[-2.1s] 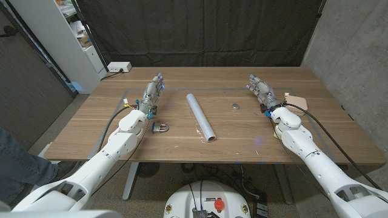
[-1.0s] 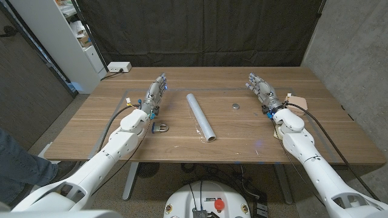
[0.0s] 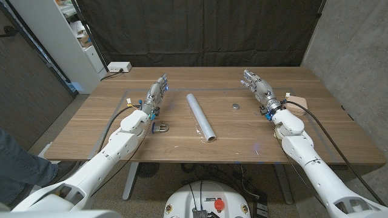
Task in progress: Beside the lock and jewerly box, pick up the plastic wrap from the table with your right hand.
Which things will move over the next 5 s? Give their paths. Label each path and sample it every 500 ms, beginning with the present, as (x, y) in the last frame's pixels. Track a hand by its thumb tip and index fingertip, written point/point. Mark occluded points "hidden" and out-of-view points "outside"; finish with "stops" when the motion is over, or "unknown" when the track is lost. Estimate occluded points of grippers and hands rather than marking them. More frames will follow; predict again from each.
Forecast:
right robot hand: (241, 81)/(246, 70) (237, 80)/(240, 69) (234, 79)/(236, 69) (231, 78)/(232, 68) (227, 77)/(229, 68) (223, 78)/(224, 68) (220, 79)/(219, 69) (217, 83)/(216, 71) (215, 86)/(214, 73) (212, 88)/(211, 74) (209, 89)/(209, 74)

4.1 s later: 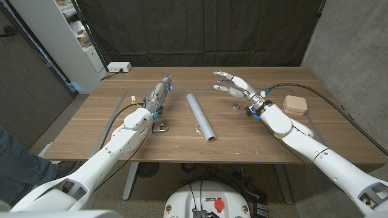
right robot hand: (214, 87)/(213, 73) (211, 88)/(211, 74) (208, 89)/(209, 74) (206, 91)/(208, 76) (204, 93)/(206, 77) (200, 96)/(203, 80) (197, 99)/(201, 82) (195, 102)/(199, 85) (193, 104)/(198, 87) (191, 108)/(196, 90) (190, 111)/(194, 93)

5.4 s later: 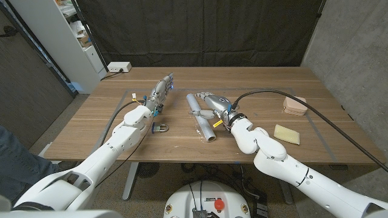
right robot hand: (189, 113)/(195, 94) (187, 116)/(196, 97) (187, 118)/(196, 100) (188, 119)/(197, 102) (189, 120)/(198, 103) (190, 119)/(199, 103) (190, 120)/(199, 105) (189, 121)/(198, 106) stops

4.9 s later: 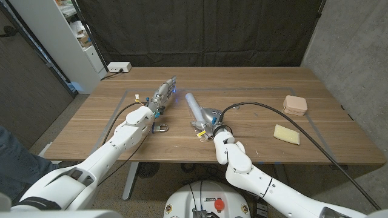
plastic wrap roll: (199, 116) (199, 116) (199, 116) (200, 116) (201, 116) (202, 116) (202, 115) (202, 113) (201, 110) (202, 107) (202, 104)
right robot hand: (190, 124)/(198, 108) (192, 122)/(199, 109) (194, 121)/(199, 110) (196, 121)/(200, 110) (197, 121)/(201, 110) (198, 120)/(202, 109) (198, 118)/(202, 108) (198, 115)/(201, 106) (198, 113)/(201, 104) (199, 110)/(202, 100) (199, 107)/(202, 97)

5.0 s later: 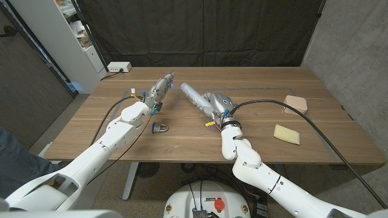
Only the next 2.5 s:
plastic wrap roll: (202, 104) (201, 101) (200, 96) (201, 91) (202, 86) (203, 83)
right robot hand: (199, 107)/(202, 97) (199, 104)/(201, 93) (199, 100)/(201, 89) (201, 96)/(202, 84) (203, 91)/(204, 79) (204, 88)/(205, 76)

